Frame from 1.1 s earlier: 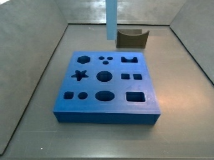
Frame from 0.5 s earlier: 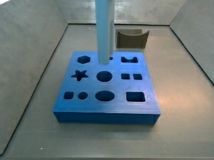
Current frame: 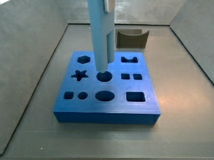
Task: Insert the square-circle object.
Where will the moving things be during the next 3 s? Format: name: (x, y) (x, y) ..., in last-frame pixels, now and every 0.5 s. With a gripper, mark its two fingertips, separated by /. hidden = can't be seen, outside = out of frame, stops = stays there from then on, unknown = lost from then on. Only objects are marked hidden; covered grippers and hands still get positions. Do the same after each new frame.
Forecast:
light blue square-circle peg: (102, 32) (99, 41) (96, 50) (88, 57) (66, 65) (65, 75) (65, 80)
blue board with shaped holes: (107, 86) (107, 86) (107, 86) (107, 86) (107, 86) (104, 87) (103, 88)
white robot gripper: (110, 11)/(97, 9) (104, 28)/(94, 24) (98, 45)/(92, 39) (86, 55)/(86, 47) (60, 63)/(63, 55) (60, 74)/(62, 65) (59, 80)/(62, 71)

